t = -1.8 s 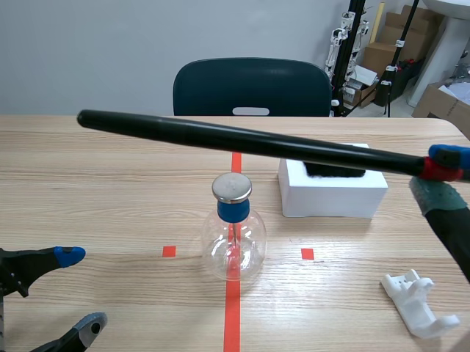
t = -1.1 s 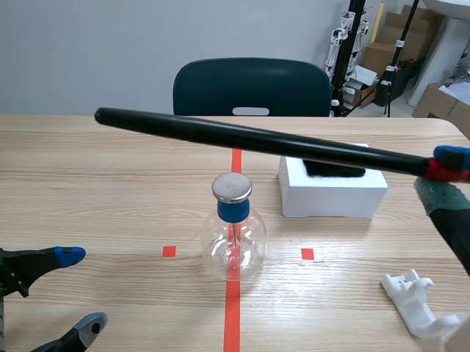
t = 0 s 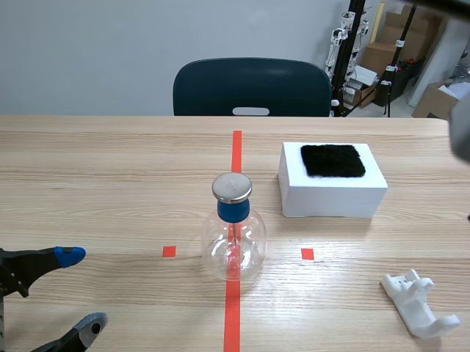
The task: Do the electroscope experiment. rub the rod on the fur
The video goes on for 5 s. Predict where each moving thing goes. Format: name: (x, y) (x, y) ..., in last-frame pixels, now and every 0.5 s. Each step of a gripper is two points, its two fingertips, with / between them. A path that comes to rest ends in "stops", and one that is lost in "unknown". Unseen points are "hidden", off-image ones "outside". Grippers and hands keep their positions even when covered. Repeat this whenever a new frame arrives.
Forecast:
black rod with red tape: (342, 0) (382, 8) (397, 86) (393, 95) (390, 105) (392, 122) (394, 124) (395, 126) (393, 122) (386, 123) (382, 125)
robot's right gripper: outside outside outside (458, 78)/(456, 71) (445, 83)/(443, 77) (448, 102)/(445, 96) (441, 106)/(438, 100) (440, 106)/(437, 100) (436, 103)/(434, 98) (429, 105)/(426, 99) (430, 106)/(427, 101)

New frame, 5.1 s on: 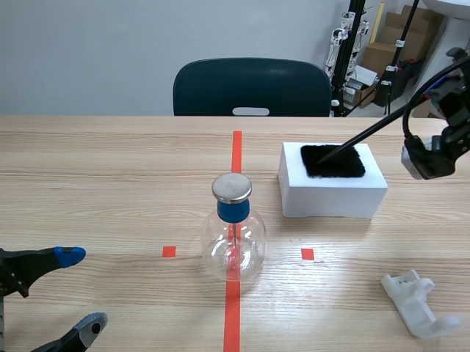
black rod with red tape: (381, 125) (380, 125) (393, 124) (398, 123) (372, 126) (383, 126) (393, 128) (392, 128) (373, 127) (371, 128) (380, 106)
robot's right gripper: (439, 101)/(437, 95) (436, 103)/(434, 97) (433, 103)/(430, 97) (430, 107)/(427, 101) (428, 107)/(425, 102) (438, 108)/(435, 102) (454, 107)/(450, 101) (453, 106)/(450, 100) (427, 105)/(424, 99) (446, 108)/(443, 103) (455, 94)/(454, 87)

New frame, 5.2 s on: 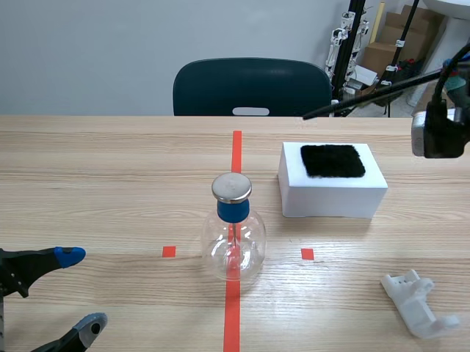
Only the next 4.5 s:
black rod with red tape: (386, 91) (365, 45) (355, 141) (337, 183) (329, 177) (330, 166) stops
robot's right gripper: (453, 80)/(454, 72) (462, 52)/outside (463, 158)/outside (436, 191)/(445, 181) (434, 184)/(446, 174) stops

